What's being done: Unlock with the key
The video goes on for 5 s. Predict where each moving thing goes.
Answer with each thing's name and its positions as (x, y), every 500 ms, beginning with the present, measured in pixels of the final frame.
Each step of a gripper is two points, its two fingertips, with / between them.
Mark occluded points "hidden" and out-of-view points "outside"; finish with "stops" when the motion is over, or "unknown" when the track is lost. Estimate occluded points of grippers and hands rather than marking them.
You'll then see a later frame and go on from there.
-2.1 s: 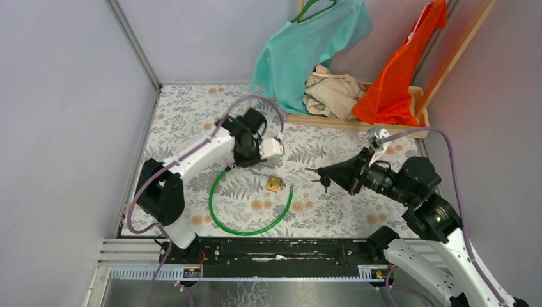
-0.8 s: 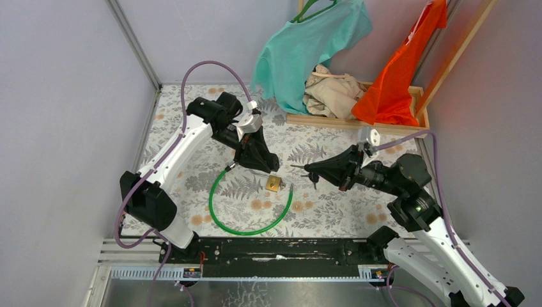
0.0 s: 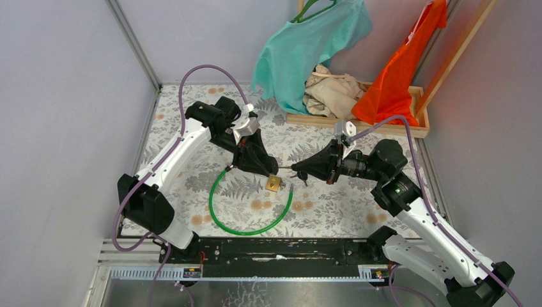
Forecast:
bunch of black-headed keys: (298, 173) (296, 172) (294, 172) (293, 170) (290, 168) (289, 168) (289, 169) (286, 170) (282, 172) (278, 172) (279, 166)
robot's right gripper: (296, 165)/(296, 165) (295, 164)/(295, 164) (293, 162)/(293, 162) (290, 161)/(290, 161) (288, 161)/(288, 161) (288, 162)/(288, 162) (288, 163)/(288, 163) (284, 164)/(284, 164) (275, 164)/(275, 164) stops

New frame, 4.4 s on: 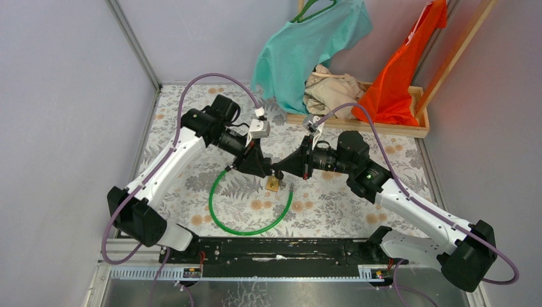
black padlock: (263, 166) (265, 165) (266, 164) (266, 169) (265, 172) (266, 171) (268, 172) (271, 173) (273, 172) (280, 166) (295, 161)
bunch of black-headed keys: (278, 173) (279, 168) (280, 163) (283, 174) (281, 176) (281, 177) (284, 178) (290, 177) hidden hidden hidden
robot's left gripper: (268, 169)/(267, 175) (264, 169)/(264, 175) (267, 165)/(266, 171) (270, 176)/(269, 180) (270, 178)/(269, 182) (270, 177)/(269, 181) (270, 175)/(268, 182) (259, 172)/(258, 181) (259, 172)/(259, 173) (264, 156)/(264, 160) (247, 134)/(254, 158)
robot's right gripper: (276, 166)/(276, 166) (275, 167)/(275, 167) (282, 178)/(288, 162) (281, 189)/(283, 157) (275, 193)/(271, 162) (268, 183)/(265, 162) (267, 180)/(265, 162) (277, 182)/(276, 164) (275, 186)/(278, 167) (276, 176)/(284, 161) (296, 163)/(309, 156)

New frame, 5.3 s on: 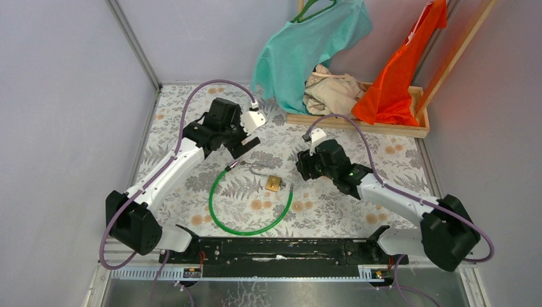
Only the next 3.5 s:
robot's left gripper: (233, 127)/(246, 148) (222, 122)/(239, 140) (218, 125)/(236, 142) (214, 126)/(232, 141) (195, 130)/(216, 138) (198, 151)/(219, 154) (199, 151)/(220, 154) (193, 143)/(215, 143)
robot's right gripper: (299, 167)/(312, 160) (294, 173)/(306, 167) (290, 176)/(301, 170) (284, 175)/(303, 165) (315, 143)/(339, 140) (374, 145)/(396, 158) (366, 152)/(389, 160) (359, 150)/(382, 155)

